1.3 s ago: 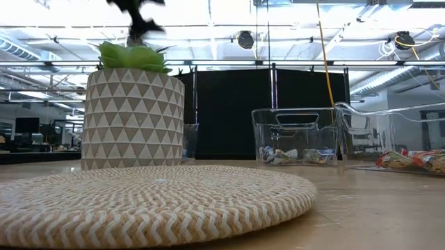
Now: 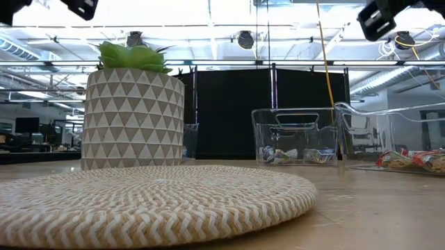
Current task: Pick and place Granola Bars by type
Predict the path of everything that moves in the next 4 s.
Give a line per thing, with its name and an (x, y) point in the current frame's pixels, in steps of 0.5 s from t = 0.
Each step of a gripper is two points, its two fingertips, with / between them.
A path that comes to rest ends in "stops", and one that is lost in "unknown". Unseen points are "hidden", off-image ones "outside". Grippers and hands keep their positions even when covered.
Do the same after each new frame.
robot's left gripper: outside outside outside outside outside outside (85, 12)/outside (98, 46)/(66, 18) (96, 56)/(62, 33)
robot's right gripper: outside outside outside/(367, 11) outside/(384, 11) (428, 2)/(391, 30) (395, 33)/(373, 54) stops

